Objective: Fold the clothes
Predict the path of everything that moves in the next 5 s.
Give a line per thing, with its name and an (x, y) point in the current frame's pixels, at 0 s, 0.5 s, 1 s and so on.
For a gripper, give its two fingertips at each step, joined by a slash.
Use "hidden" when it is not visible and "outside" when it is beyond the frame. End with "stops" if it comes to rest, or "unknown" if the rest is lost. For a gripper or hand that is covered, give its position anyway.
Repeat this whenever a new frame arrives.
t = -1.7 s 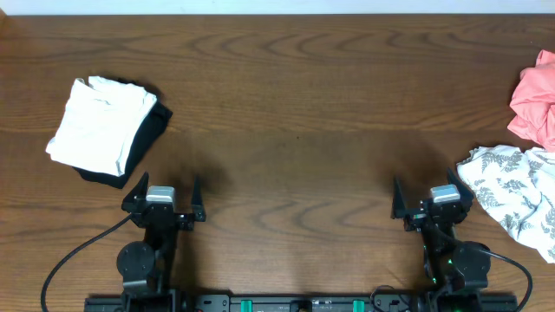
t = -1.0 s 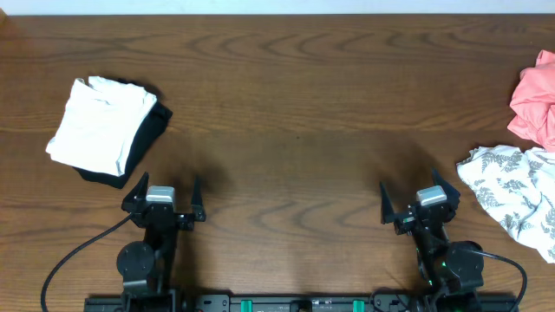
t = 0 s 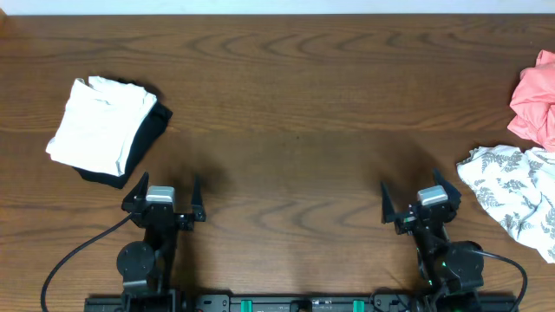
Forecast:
pink shirt: (539, 101) (539, 101) (539, 101) (539, 101) (539, 101) (539, 101) (539, 101) (539, 101) (538, 100) (536, 98) (520, 98)
robot's left gripper: (151, 173)/(198, 177) (154, 176)/(199, 177) (150, 171)/(195, 168) (157, 167)/(201, 162) (157, 164)/(201, 160) stops
robot's right gripper: (382, 182)/(429, 169) (394, 173)/(444, 165) (391, 150)/(440, 141) (430, 124)/(465, 124) (548, 123)/outside (552, 125)/outside (548, 137)/outside (552, 139)/outside (548, 145)/(553, 149) outside outside

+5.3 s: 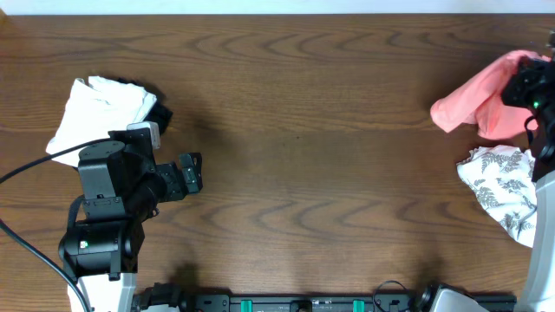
pink shirt: (499, 99) (436, 99) (404, 106) (383, 111) (382, 112) (380, 112) (375, 112) (363, 113) (358, 115) (362, 116) (365, 116)
robot's left gripper: (156, 161)/(200, 156) (156, 161)/(200, 156) (187, 153)/(212, 153) (263, 148)/(276, 154) (282, 140)/(299, 150) (301, 138)/(315, 154) (307, 142)/(319, 160) (303, 133)/(318, 153) (303, 122)/(303, 122) (281, 108)/(281, 108) (281, 113)/(305, 138)
robot's right gripper: (518, 57)/(518, 57) (452, 45)/(452, 45) (397, 55)/(397, 55) (379, 59)/(379, 59) (374, 61)/(374, 61) (371, 62)/(371, 62) (367, 63)/(367, 63) (356, 64)/(356, 64) (354, 66)/(354, 66) (362, 68)/(362, 68) (367, 66)/(367, 66)

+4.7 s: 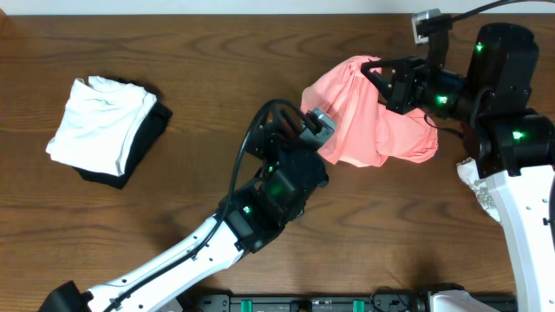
robot's left gripper: (269, 101)/(283, 112) (278, 115)/(308, 137) (271, 110)/(305, 123) (258, 109)/(281, 93) (276, 107)/(291, 83) (305, 101)/(315, 81) (314, 101)/(321, 81) (320, 110)/(326, 89) (322, 112)/(327, 96) (318, 132)/(325, 112) (323, 114)/(329, 98)
robot's right gripper: (364, 67)/(364, 67) (361, 72)/(361, 72) (377, 71)/(377, 71) stops

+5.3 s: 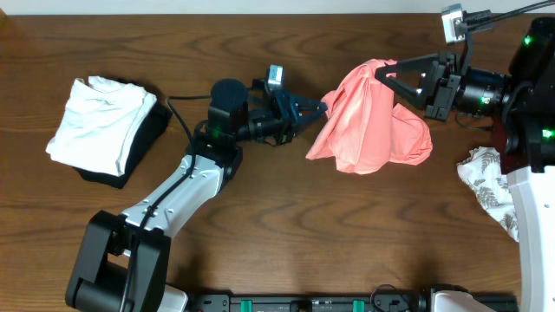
pink shirt: (369, 121) (367, 120) (356, 120) (332, 129) (308, 139) (306, 144) (310, 147) (309, 148) (307, 149) (311, 146) (324, 125)
robot's left gripper: (325, 106)/(325, 106) (320, 107)/(320, 107) (284, 58)/(284, 58) (275, 43)/(276, 43) (272, 45)/(273, 45) (287, 64)/(287, 64) (288, 67)/(289, 67) (288, 67)/(289, 67) (288, 67)/(289, 67) (285, 67)/(285, 68) (249, 57)/(250, 58)
robot's right gripper: (377, 73)/(377, 73) (377, 73)/(377, 73) (375, 84)/(380, 80) (394, 123)/(423, 118) (395, 106)/(421, 103) (351, 112)/(375, 104) (339, 137)/(363, 116) (335, 160)/(350, 135) (317, 172)/(321, 148) (332, 129)/(332, 129) (405, 68)/(405, 68)

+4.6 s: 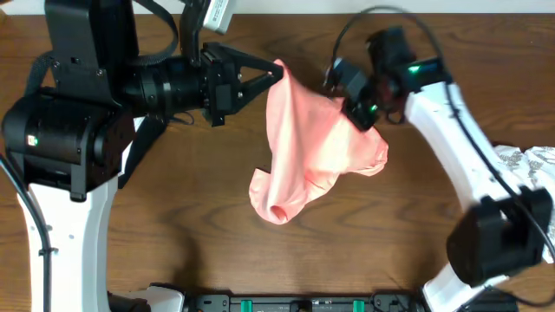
pink shirt: (312, 145) (328, 118) (328, 112) (321, 110) (314, 106) stops
robot's left gripper: (276, 68)/(276, 68) (240, 53)/(241, 53) (179, 44)/(181, 44) (214, 22)/(215, 23) outside (189, 44)/(235, 48) (222, 129)/(263, 130) (225, 170)/(263, 170) (228, 168)/(264, 167) (224, 168)/(260, 168) (242, 175)/(243, 175)
robot's right gripper: (347, 106)/(347, 106) (419, 74)/(419, 74) (467, 76)/(467, 76) (429, 66)/(429, 66) (381, 53)/(413, 44) (389, 91)/(416, 83) (385, 111)/(401, 107) (384, 112)/(400, 108) stops

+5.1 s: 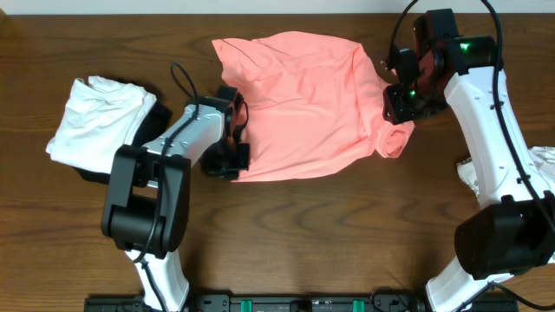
pink shirt: (309, 107) (284, 108) (284, 108) (284, 108) (284, 108) (294, 108) (304, 108) (304, 108) (304, 108) (307, 109) (312, 110)
robot's left gripper: (234, 179)/(234, 179) (195, 161)/(196, 161) stops
robot's right gripper: (384, 116)/(401, 112) (377, 130)/(392, 126) (362, 161)/(377, 155) (363, 151)/(380, 144) (370, 129)/(370, 129) (442, 93)/(442, 93) (437, 118)/(467, 120) (405, 142)/(436, 152) (400, 147)/(426, 159) (417, 151)/(418, 151) (446, 148)/(446, 148)

